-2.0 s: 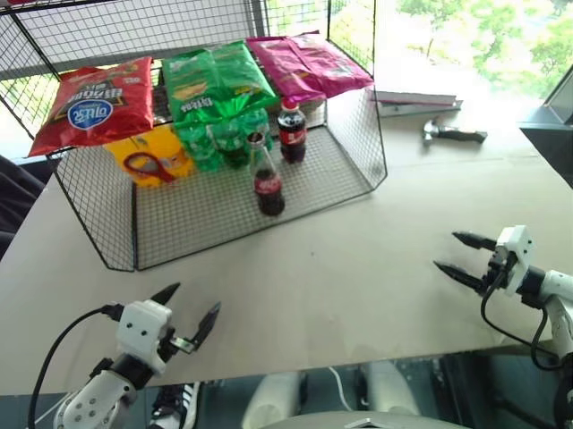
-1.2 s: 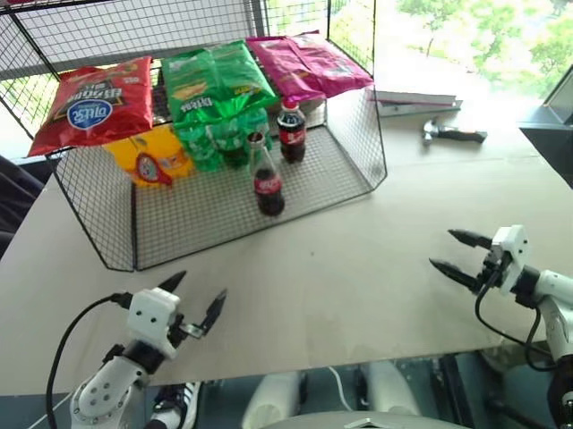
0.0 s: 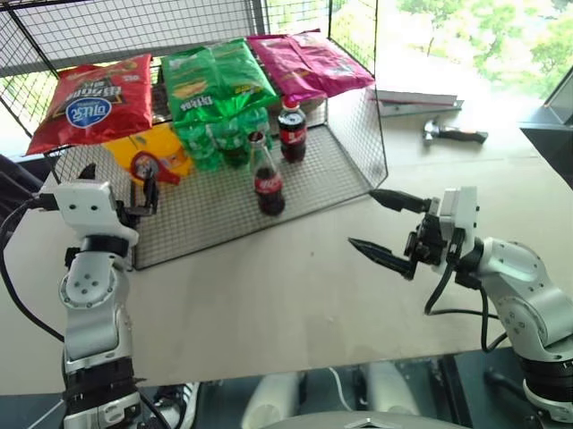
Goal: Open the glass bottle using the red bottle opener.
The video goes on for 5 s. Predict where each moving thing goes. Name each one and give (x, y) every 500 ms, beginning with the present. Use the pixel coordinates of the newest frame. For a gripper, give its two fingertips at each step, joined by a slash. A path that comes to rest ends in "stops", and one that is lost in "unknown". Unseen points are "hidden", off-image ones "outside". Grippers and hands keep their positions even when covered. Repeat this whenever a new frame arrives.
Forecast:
red bottle opener: (152, 170) (154, 163) (162, 167) (163, 167) (153, 165) (150, 166) (153, 171) (147, 173) (153, 173) (174, 176) (251, 186)
left gripper: (94, 164)/(150, 167) (139, 172)/(145, 172) (135, 173)/(160, 176) (128, 166)/(172, 172) (138, 154)/(157, 156) (145, 153)/(151, 153) (145, 159)/(151, 157) (139, 162)/(143, 159) (145, 162)/(147, 158) (166, 164)/(169, 160) (245, 168)/(249, 165)
right gripper: (368, 192)/(347, 239) (367, 188)/(347, 236) (368, 187)/(348, 234) (369, 187)/(348, 233) (370, 187)/(349, 233) (370, 187)/(349, 232) (370, 187)/(349, 232) (370, 185)/(349, 230) (370, 181)/(348, 227) (369, 181)/(347, 226) (339, 208)/(323, 242)

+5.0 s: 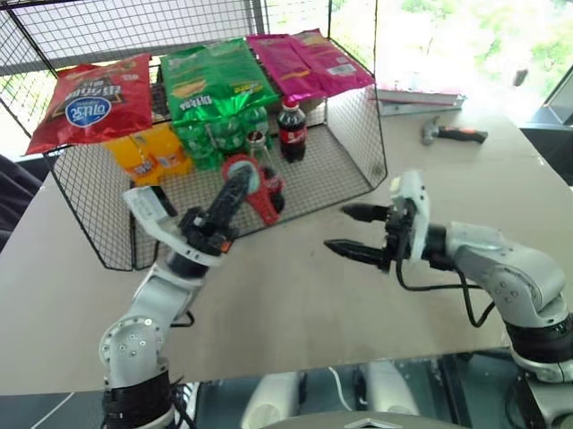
red bottle opener: (251, 186) (282, 189) (288, 196) (301, 203) (350, 196) (370, 167) (374, 164) (372, 167) (368, 168) (369, 166) (370, 164)
glass cola bottle: (267, 180) (267, 180) (266, 180) (261, 180) (261, 179) (267, 178) (266, 177) (269, 179) (282, 191) (286, 200) (291, 208)
red bottle cap: (256, 138) (256, 138) (255, 138) (250, 138) (249, 138) (256, 136) (255, 135) (258, 137) (271, 150) (279, 160) (286, 170)
left gripper: (245, 168)/(249, 165) (282, 174)/(286, 172) (289, 184)/(292, 181) (290, 191)/(295, 190) (280, 196)/(297, 204) (237, 173)/(280, 189) (242, 156)/(280, 171) (254, 161)/(288, 167) (267, 174)/(302, 183) (273, 181)/(310, 197) (278, 188)/(319, 212)
right gripper: (339, 208)/(323, 242) (294, 221)/(282, 248) (296, 226)/(289, 235) (306, 231)/(301, 239) (350, 222)/(345, 225) (366, 192)/(361, 195) (369, 187)/(364, 190) stops

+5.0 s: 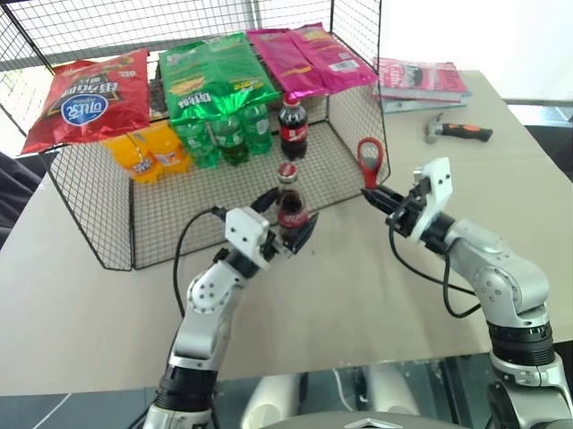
red bottle opener: (370, 164) (369, 164) (369, 164) (350, 157) (345, 157) (346, 159) (347, 159) (349, 159) (342, 160) (325, 164) (306, 170)
left gripper: (278, 188)/(319, 212) (284, 164)/(325, 189) (289, 163)/(317, 176) (294, 164)/(314, 176) (281, 169)/(318, 193) (278, 171)/(314, 199) (280, 175)/(311, 207) (282, 174)/(310, 203) (287, 178)/(308, 196) (289, 177)/(310, 194) (291, 176)/(311, 193)
right gripper: (365, 187)/(361, 190) (365, 187)/(360, 190) (364, 187)/(360, 190) (351, 178)/(347, 182) (348, 178)/(343, 183) (348, 180)/(344, 184) (350, 180)/(345, 184) (351, 180)/(346, 184) (347, 180)/(342, 184) (335, 178)/(330, 183) (323, 173)/(318, 179)

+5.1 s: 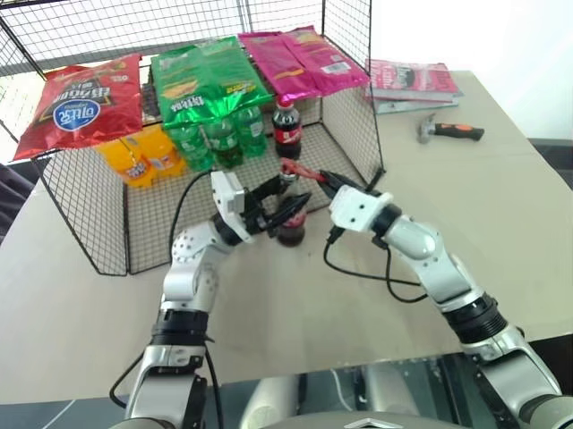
red bottle opener: (302, 171) (296, 174) (297, 171) (302, 166) (300, 166) (297, 170) (297, 173) (286, 168) (291, 157) (295, 147) (314, 161)
left gripper: (292, 176)/(312, 193) (287, 178)/(308, 195) (287, 178)/(308, 195) (290, 177)/(310, 194) (289, 178)/(310, 195) (287, 179)/(309, 196) (286, 179)/(308, 196) (282, 181)/(307, 197) (280, 178)/(309, 199) (279, 175)/(311, 202) (265, 193)/(297, 222)
right gripper: (321, 172)/(316, 178) (315, 168)/(312, 177) (317, 158)/(315, 168) (322, 146)/(322, 156) (321, 144)/(321, 154) (318, 150)/(317, 160) (316, 162)/(314, 172) (308, 152)/(307, 163) (313, 142)/(312, 152) (319, 132)/(316, 142) (332, 156)/(328, 164)

